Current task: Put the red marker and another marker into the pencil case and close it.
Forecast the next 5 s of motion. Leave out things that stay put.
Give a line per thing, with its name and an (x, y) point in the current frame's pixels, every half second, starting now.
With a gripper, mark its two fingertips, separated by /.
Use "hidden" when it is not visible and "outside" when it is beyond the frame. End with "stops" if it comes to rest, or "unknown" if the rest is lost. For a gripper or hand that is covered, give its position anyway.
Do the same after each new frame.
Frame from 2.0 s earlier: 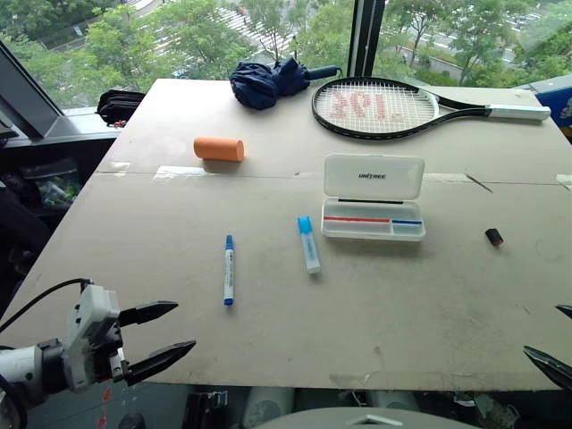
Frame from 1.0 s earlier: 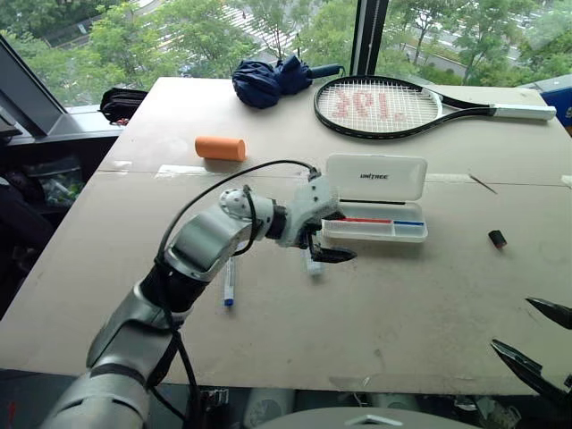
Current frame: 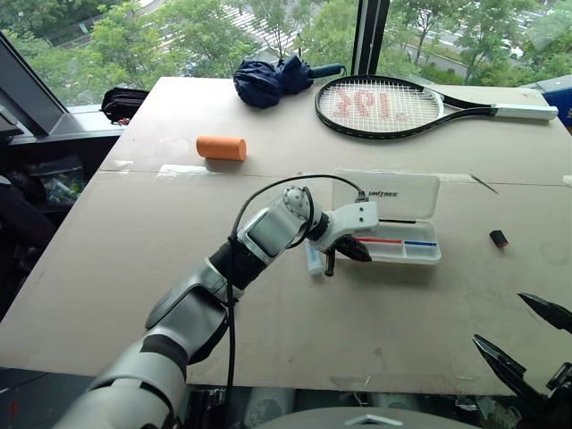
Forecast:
white translucent pencil case: (386, 218) (385, 231) stops
white marker with blue cap: hidden (231, 269) (231, 269) (231, 269) (235, 267) (240, 257) (318, 241) (365, 245) (367, 240) stops
left gripper: (366, 253)/(372, 260) (363, 267)/(368, 275) (351, 227)/(366, 254) (195, 260)/(237, 264) (219, 259)/(251, 261) (246, 245)/(253, 248) (328, 234)/(333, 240) (372, 241)/(375, 249) (352, 189)/(372, 214) (279, 215)/(309, 219) (291, 223)/(320, 231)
right gripper: (517, 293)/(473, 335) (517, 301)/(474, 346) (496, 296)/(459, 344) (450, 267)/(430, 322) (445, 274)/(431, 332) (448, 274)/(432, 331) (465, 281)/(440, 332) (484, 283)/(450, 331) (481, 285)/(447, 334) (452, 262)/(433, 320) (455, 262)/(437, 319)

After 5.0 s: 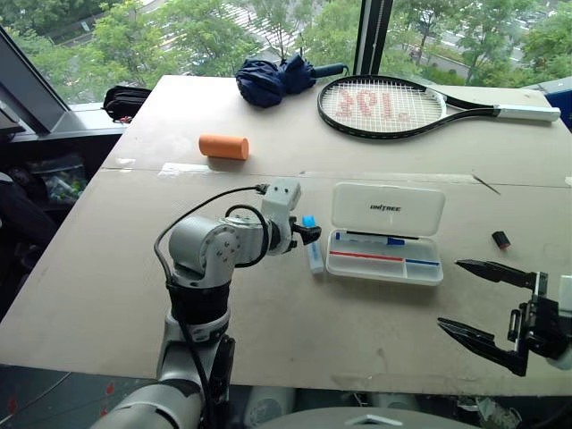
light blue highlighter: (311, 244) (302, 245) (280, 247) (320, 245) (365, 250) (365, 260) (366, 265) stops
small black and red eraser: (498, 239) (498, 239) (498, 239) (498, 239) (498, 239) (498, 239) (498, 239) (498, 239) (497, 238) (481, 238) (424, 253)
left gripper: (291, 223)/(320, 231) (296, 226)/(315, 234) (286, 229)/(297, 233) (342, 231)/(349, 240) (387, 245)/(391, 257) (381, 245)/(386, 261) (357, 198)/(366, 223) (329, 200)/(338, 231) (334, 236)/(341, 272) (331, 241)/(339, 279) (315, 255)/(321, 292)
right gripper: (455, 262)/(437, 319) (452, 259)/(433, 315) (446, 256)/(426, 311) (451, 260)/(429, 313) (479, 285)/(453, 335) (486, 285)/(456, 332) (501, 278)/(462, 313) (523, 252)/(482, 276) (521, 231)/(488, 241) (482, 234)/(477, 240) (419, 248)/(416, 254)

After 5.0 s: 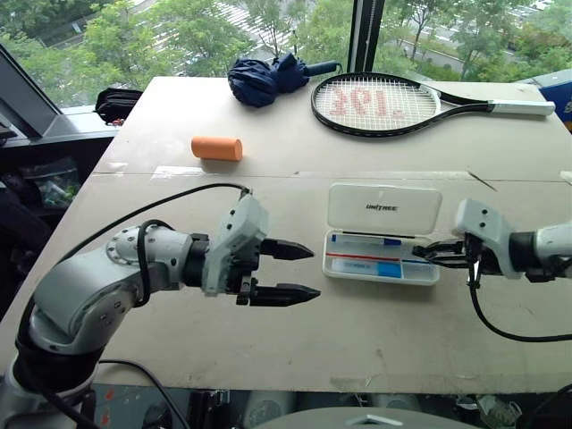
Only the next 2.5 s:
white translucent pencil case: (384, 234) (384, 234) (384, 234) (382, 243) (380, 262) (380, 262)
small black and red eraser: (424, 253) (425, 271) (416, 265) (422, 272) hidden hidden
left gripper: (315, 255)/(321, 292) (311, 261)/(317, 303) (302, 259)/(312, 298) (293, 259)/(306, 295) (289, 262)/(301, 297) (267, 282)/(279, 315)
right gripper: (419, 248)/(416, 254) (420, 265)/(415, 272) (454, 164)/(452, 168) (402, 201)/(399, 206) (409, 269)/(407, 279) (478, 278)/(466, 303)

